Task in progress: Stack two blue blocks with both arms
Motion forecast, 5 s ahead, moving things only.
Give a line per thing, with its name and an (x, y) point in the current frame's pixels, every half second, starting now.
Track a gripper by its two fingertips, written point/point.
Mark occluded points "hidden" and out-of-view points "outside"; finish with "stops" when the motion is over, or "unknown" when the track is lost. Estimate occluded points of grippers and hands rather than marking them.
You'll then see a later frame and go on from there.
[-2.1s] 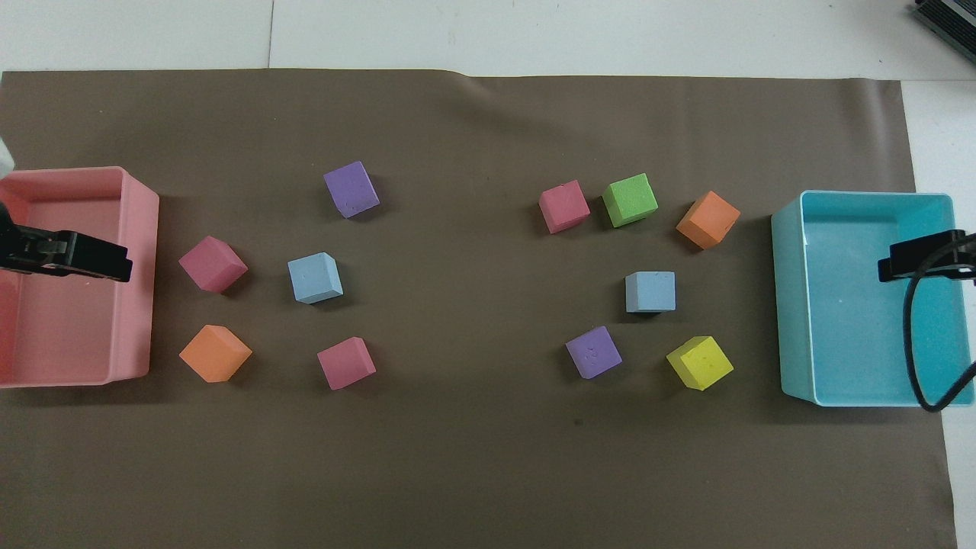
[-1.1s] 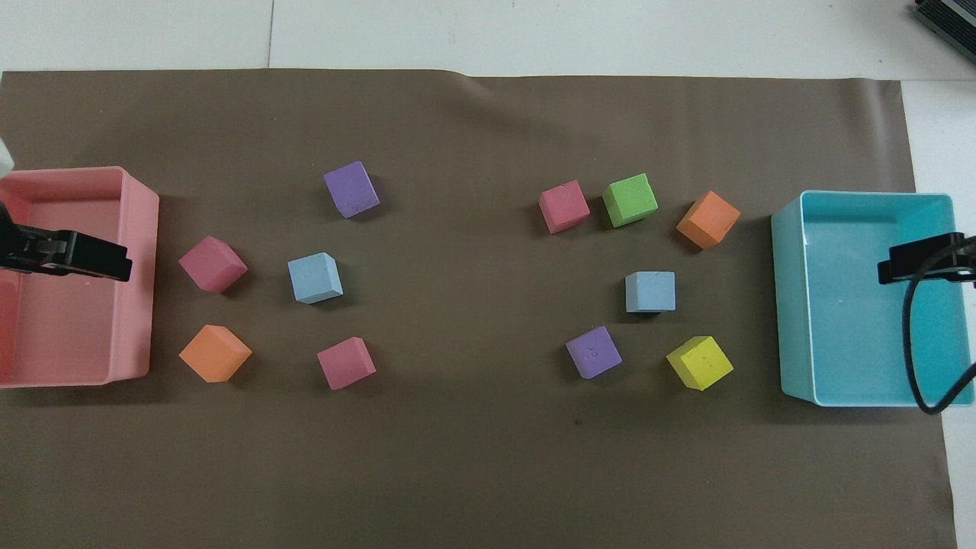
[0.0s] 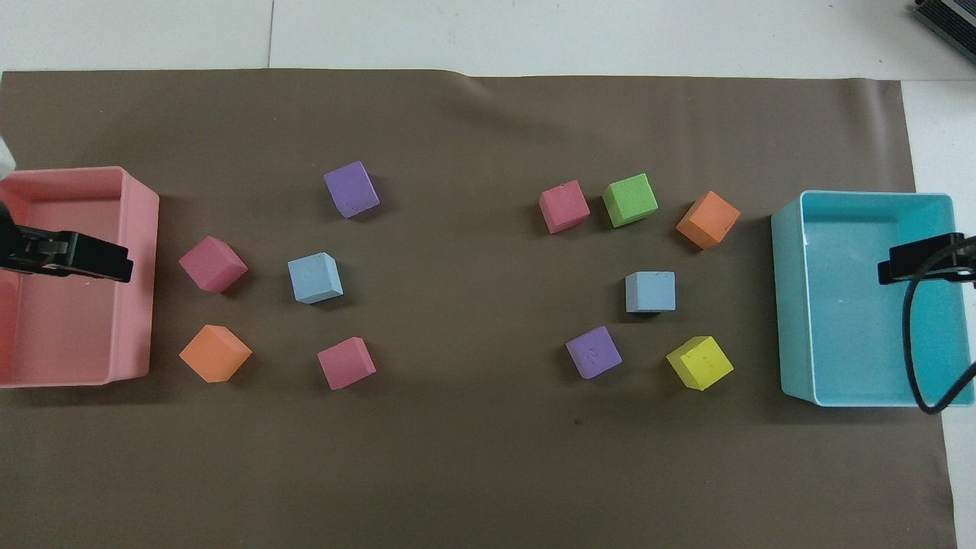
robot's left gripper: (119, 269)/(26, 263) (117, 276)/(24, 270) (117, 276)/(24, 270) (116, 270)/(23, 264) (114, 265)/(21, 260) (115, 250)/(21, 244) (116, 249)/(23, 243) (118, 249)/(25, 243) (120, 249)/(26, 243) (121, 244)/(27, 237) (120, 241)/(26, 235)
robot's right gripper: outside/(888, 273) outside/(888, 273) outside/(888, 273) outside/(888, 273) (930, 275)/(847, 274) (794, 257)/(724, 256) (713, 261)/(652, 258) (700, 279)/(643, 277) (679, 291)/(625, 288) (673, 302)/(622, 299) (661, 304)/(630, 303)

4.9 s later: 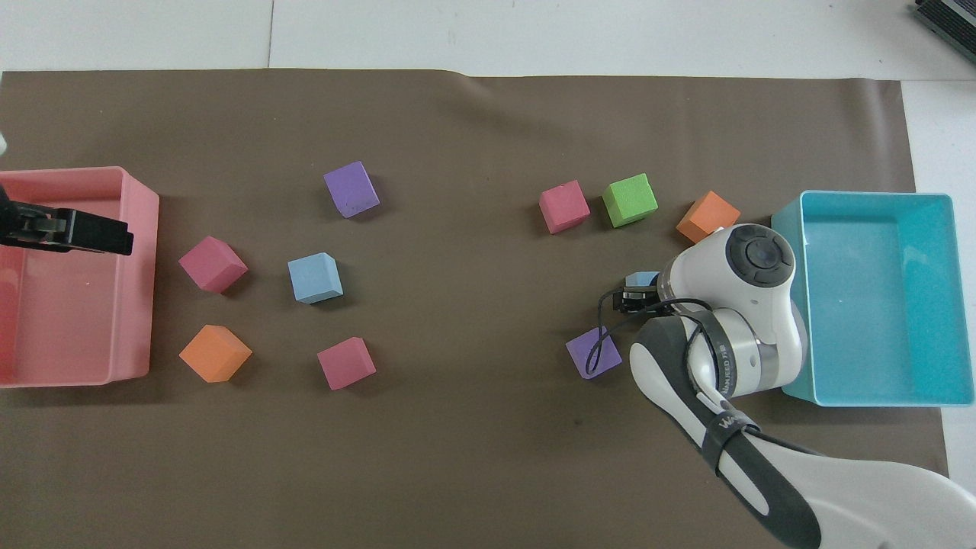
blue block: (650, 291) (651, 278) (649, 265) (630, 261) hidden hidden hidden hidden hidden hidden hidden
robot's right gripper: (667, 305)/(625, 304) (664, 292)/(632, 291) (677, 282)/(645, 281) (636, 272)/(603, 273) (555, 281)/(522, 280) (511, 285)/(479, 286) (502, 287)/(471, 289) (504, 287)/(473, 288) (505, 293)/(475, 294) (498, 292)/(469, 292) (491, 304)/(463, 305)

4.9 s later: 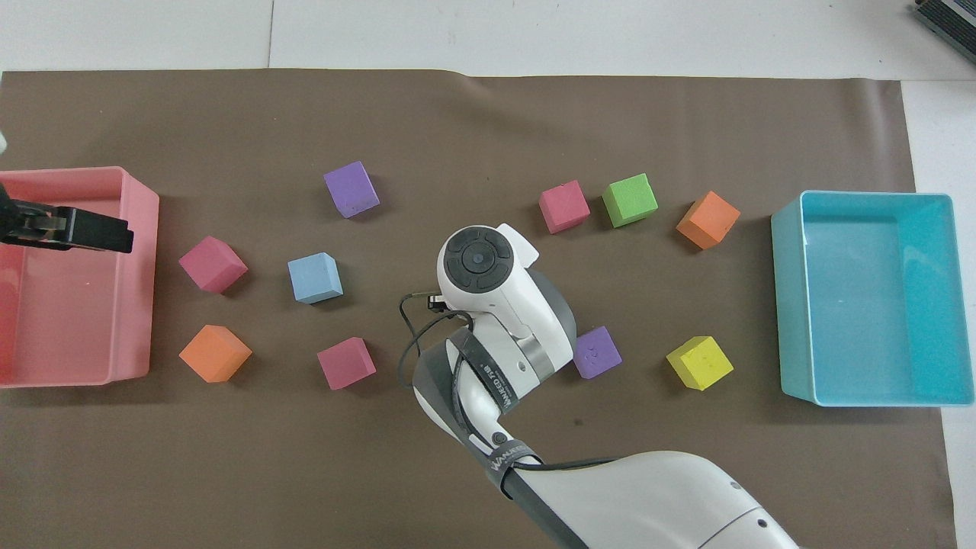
robot's left gripper: (120, 239)/(26, 233) (120, 239)/(26, 233) (120, 239)/(26, 233) (120, 239)/(26, 233) (118, 240)/(25, 233) (136, 236)/(46, 230) (223, 224)/(150, 217) (312, 230)/(252, 232) (327, 242)/(272, 249) (340, 266)/(287, 273) (326, 269)/(294, 274)
robot's right gripper: (491, 303)/(462, 305) (494, 305)/(463, 306) (502, 295)/(447, 297) (519, 265)/(460, 264) (574, 232)/(511, 220) (588, 218)/(532, 211) (570, 231)/(542, 226) (561, 254)/(561, 253) (542, 267)/(541, 267) (525, 273)/(525, 273) (527, 279)/(527, 279)

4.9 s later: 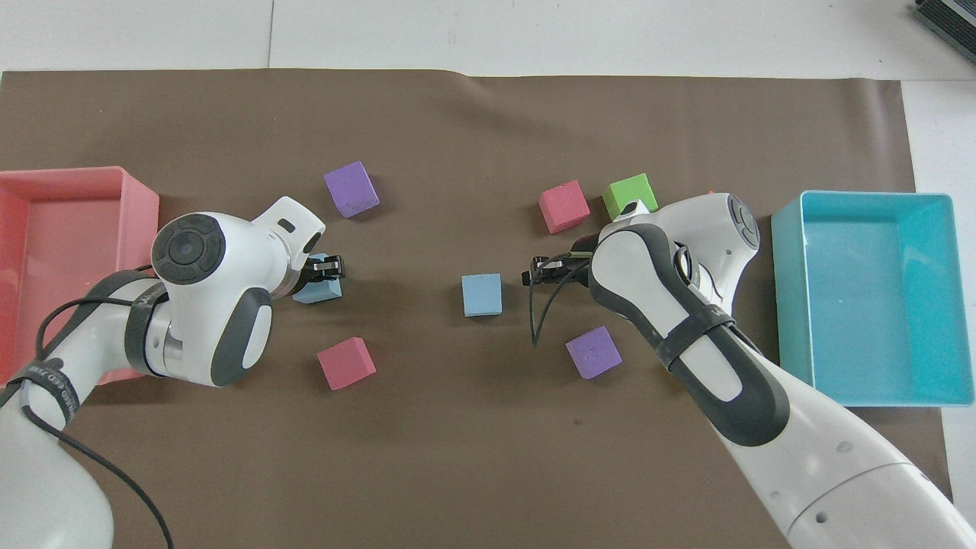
blue block: (314, 278) (297, 253) (316, 241) (387, 256) (443, 276) (477, 281) stops
robot's left gripper: (330, 270)/(296, 275) (310, 247)/(277, 251) (316, 221)/(279, 224) (409, 253)/(373, 254) (472, 274)/(435, 275) (498, 281)/(463, 281) (494, 281)/(459, 281) (495, 283)/(461, 283) (496, 280)/(462, 281) (500, 276)/(454, 278) (494, 259)/(435, 263)

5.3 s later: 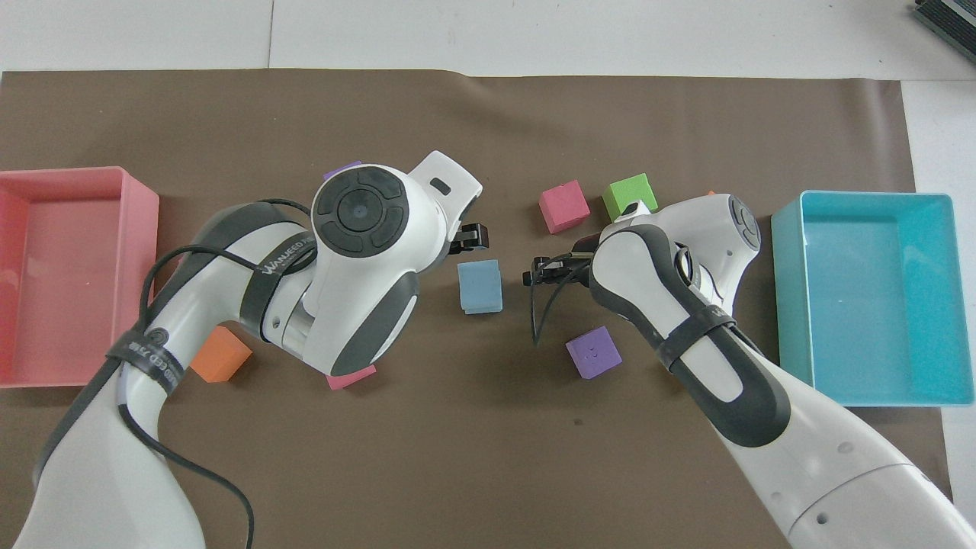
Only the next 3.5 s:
robot's left gripper: (462, 239)/(401, 247) (349, 240)/(278, 245) (273, 246)/(197, 248) (250, 227)/(170, 232) (194, 193)/(107, 203) (172, 201)/(83, 199) stops
robot's right gripper: (528, 278)/(527, 278) (571, 267)/(551, 269) (685, 247)/(636, 261) (790, 242)/(732, 257) (899, 269)/(827, 267) outside/(900, 280) (974, 288)/(886, 287) outside/(889, 280)

